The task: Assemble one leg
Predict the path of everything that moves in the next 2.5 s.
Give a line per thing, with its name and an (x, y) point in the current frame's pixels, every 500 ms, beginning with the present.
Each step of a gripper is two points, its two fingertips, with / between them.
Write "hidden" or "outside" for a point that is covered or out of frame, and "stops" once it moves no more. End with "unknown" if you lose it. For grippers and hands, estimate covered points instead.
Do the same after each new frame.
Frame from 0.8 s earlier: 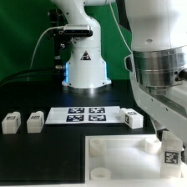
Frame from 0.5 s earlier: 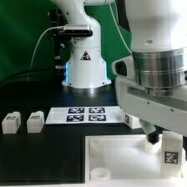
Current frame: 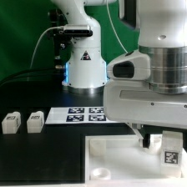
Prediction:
white table leg with marker tags: (172, 155) (171, 155) (172, 156) (172, 155) (165, 154) (160, 154)
white square tabletop with corner sockets: (135, 159) (135, 159) (136, 157) (135, 154) (129, 157) (125, 158)
gripper: (149, 147)/outside (163, 147)/(181, 152) (168, 146)/(177, 155) (173, 146)/(172, 156) (171, 145)/(167, 157) (180, 123)/(175, 141)

